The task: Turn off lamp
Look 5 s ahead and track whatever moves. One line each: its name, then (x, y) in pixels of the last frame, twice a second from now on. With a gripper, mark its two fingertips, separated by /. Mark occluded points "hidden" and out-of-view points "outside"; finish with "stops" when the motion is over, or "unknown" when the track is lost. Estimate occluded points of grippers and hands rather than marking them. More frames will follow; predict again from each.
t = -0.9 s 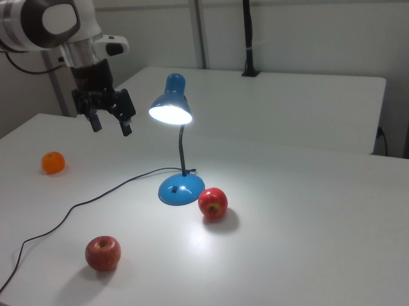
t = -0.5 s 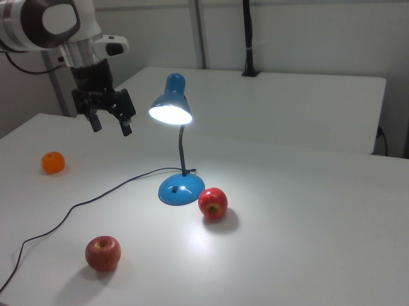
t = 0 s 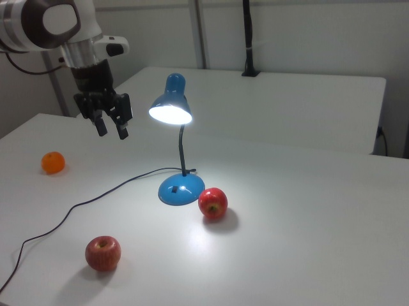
gripper: (124, 138)/(104, 135) (115, 140)/(115, 140) (121, 146)/(121, 146) (143, 176)/(143, 176) (163, 192)/(163, 192) (174, 190)/(174, 190) (176, 190)/(176, 190) (176, 193)/(176, 193) (176, 193)/(176, 193) (174, 201)/(174, 201) (160, 204)/(160, 204)

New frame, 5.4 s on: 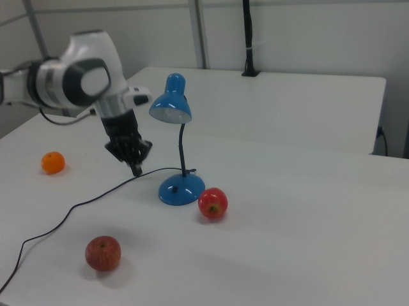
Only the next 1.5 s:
gripper: (139, 177)/(139, 177) (124, 146)/(124, 146) (122, 140)/(116, 140) (131, 135)/(103, 134)

